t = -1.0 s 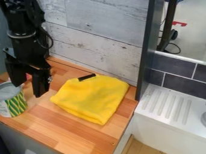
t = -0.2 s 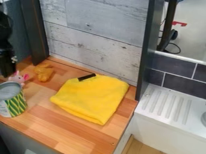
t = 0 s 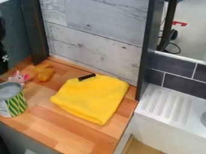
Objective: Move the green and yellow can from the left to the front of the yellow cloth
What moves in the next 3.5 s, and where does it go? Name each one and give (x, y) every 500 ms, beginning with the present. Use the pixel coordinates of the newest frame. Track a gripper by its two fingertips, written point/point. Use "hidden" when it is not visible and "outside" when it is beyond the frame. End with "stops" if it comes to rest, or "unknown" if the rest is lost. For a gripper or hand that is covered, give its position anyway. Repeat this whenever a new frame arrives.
green and yellow can: (11, 99) (11, 99) (14, 101) (21, 105) (28, 108) (54, 122) (62, 126) (62, 126)
black robot gripper: (0, 68)/(0, 75) outside outside outside (10, 104)/(25, 107) (34, 116)/(49, 120) (34, 103)/(48, 105) (6, 67)/(21, 72)

